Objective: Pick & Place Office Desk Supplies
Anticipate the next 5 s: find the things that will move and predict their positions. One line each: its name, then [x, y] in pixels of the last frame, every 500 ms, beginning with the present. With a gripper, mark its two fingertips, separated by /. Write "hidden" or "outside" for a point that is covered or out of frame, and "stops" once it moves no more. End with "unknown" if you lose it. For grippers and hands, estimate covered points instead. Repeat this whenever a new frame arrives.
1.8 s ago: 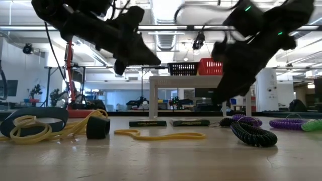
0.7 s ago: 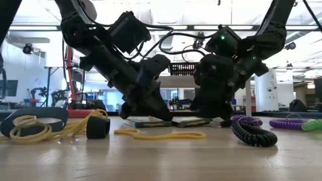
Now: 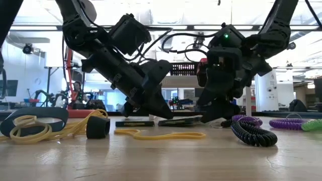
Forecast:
yellow and green crayon box: [181, 121] [179, 123] [185, 122] [190, 118] [192, 119] [193, 122] [192, 122] [191, 123] [190, 124] [192, 123] [195, 123]
robot's left gripper: [172, 118]/[173, 118] [163, 112]/[163, 112] [174, 123]/[174, 123] [178, 121]/[179, 121] [179, 119]/[180, 119] [169, 118]/[169, 118] [172, 126]/[172, 126] [179, 120]/[179, 120] [190, 107]/[191, 107] [176, 110]/[176, 109] [176, 131]/[176, 131]
robot's right gripper: [201, 109]/[204, 123] [198, 115]/[204, 127] [201, 120]/[207, 130] [188, 98]/[193, 109] [202, 106]/[206, 117] [207, 116]/[214, 125] [194, 110]/[200, 121] [188, 91]/[193, 103] [194, 102]/[197, 110] [205, 111]/[207, 117] [199, 117]/[204, 131]

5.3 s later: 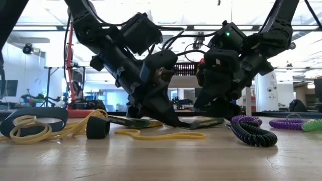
yellow and green crayon box: [196, 122] [199, 120] [201, 118] [206, 91] [212, 63] [210, 58] [201, 81] [199, 86] [196, 90] [196, 91] [194, 96]
robot's left gripper: [176, 133]/[176, 133] [187, 123]/[187, 123] [183, 113]/[183, 113] [191, 84]/[192, 82] [202, 56]/[208, 45] [206, 50]/[209, 45] [193, 88]/[196, 86] [194, 90]/[195, 89] [194, 90]/[195, 89] [194, 90]/[195, 89] [192, 92]/[194, 92]
robot's right gripper: [197, 105]/[201, 120] [197, 110]/[199, 115] [206, 114]/[206, 114] [214, 73]/[214, 73] [225, 47]/[225, 47] [216, 42]/[216, 42] [230, 58]/[230, 60] [201, 63]/[201, 63] [187, 62]/[187, 62] [186, 59]/[186, 59] [187, 71]/[187, 71]

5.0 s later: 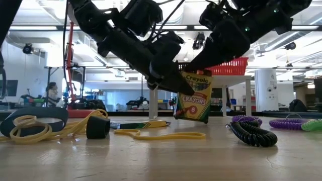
yellow and green crayon box: [194, 96] [194, 95] [195, 94] [195, 94] [198, 90] [202, 83] [201, 72] [192, 56] [183, 50] [183, 64] [183, 69]
robot's left gripper: [192, 92]/[194, 92] [193, 92]/[194, 91] [193, 91]/[194, 91] [192, 92]/[193, 92] [194, 90]/[195, 89] [200, 79]/[202, 78] [200, 80]/[202, 78] [175, 61]/[179, 57] [167, 62]/[171, 58] stops
robot's right gripper: [187, 71]/[187, 71] [192, 73]/[192, 73] [206, 68]/[206, 68] [202, 76]/[202, 76] [222, 71]/[222, 71] [219, 66]/[216, 71] [206, 69]/[206, 70] [194, 28]/[194, 29] [183, 46]/[183, 46] [179, 56]/[180, 57] [181, 49]/[182, 54]

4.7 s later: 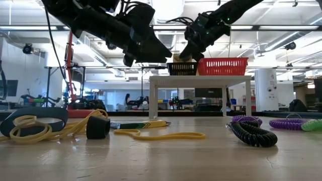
yellow rubber band: [160, 135] [160, 135] [160, 135] [160, 135] [160, 135] [160, 135] [161, 136] [163, 118] [156, 101] [150, 106] [165, 88]
robot's left gripper: [167, 60]/[172, 55] [167, 61]/[171, 56] [167, 61]/[171, 56] [166, 61]/[171, 57] [153, 79]/[152, 74] [156, 107]/[150, 103] [142, 145]/[126, 151] [144, 139]/[144, 139] [163, 85]/[163, 85] [163, 92]/[163, 92] [170, 75]/[170, 75]
robot's right gripper: [180, 56]/[180, 59] [183, 37]/[183, 43] [207, 6]/[201, 11] [263, 81]/[254, 85] [221, 71]/[211, 75] [219, 67]/[210, 70] [236, 76]/[230, 78] [234, 84]/[230, 85] [205, 45]/[203, 48] [175, 71]/[173, 74] [171, 81]/[171, 82]

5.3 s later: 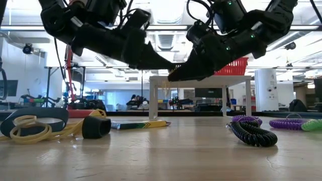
yellow rubber band: [168, 83] [189, 85] [214, 33] [212, 61] hidden hidden hidden hidden hidden hidden hidden
robot's left gripper: [175, 67]/[175, 67] [167, 61]/[168, 59] [165, 68]/[167, 67] [164, 70]/[166, 69] stops
robot's right gripper: [169, 79]/[169, 80] [185, 73]/[185, 73] [207, 21]/[207, 21] [210, 55]/[210, 55] [218, 49]/[218, 50] [226, 33]/[221, 39] [264, 89]/[252, 94] [261, 118]/[251, 118] [253, 119]/[252, 119] [244, 63]/[244, 63] [250, 104]/[244, 105]

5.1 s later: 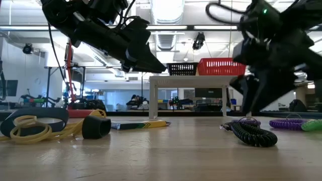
purple coil keychain: [246, 123] [236, 90] [222, 49] [208, 49] hidden hidden hidden hidden hidden hidden hidden
purple coil keychain: [290, 124] [290, 124] [290, 124] [290, 124] [290, 124] [290, 124] [290, 124] [290, 124] [265, 92] [241, 59] [216, 27]
robot's right gripper: [254, 113]/[246, 114] [248, 127]/[245, 127] [221, 44]/[220, 44] [203, 47]/[203, 47] [209, 66]/[211, 68] [227, 13]/[222, 22] outside/[310, 62] [287, 111]/[274, 112] [284, 131]/[276, 129] [247, 83]/[247, 83] [213, 25]/[213, 25]

